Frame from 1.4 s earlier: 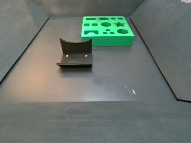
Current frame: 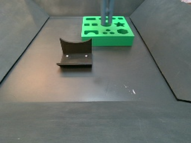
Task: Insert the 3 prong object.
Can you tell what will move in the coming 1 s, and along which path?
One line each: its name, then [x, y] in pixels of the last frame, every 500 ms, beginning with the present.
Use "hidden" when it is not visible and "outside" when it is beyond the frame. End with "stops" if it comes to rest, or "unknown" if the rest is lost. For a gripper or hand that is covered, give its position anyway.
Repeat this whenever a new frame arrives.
blue three-prong peg: [107, 11] [110, 15] [112, 16]

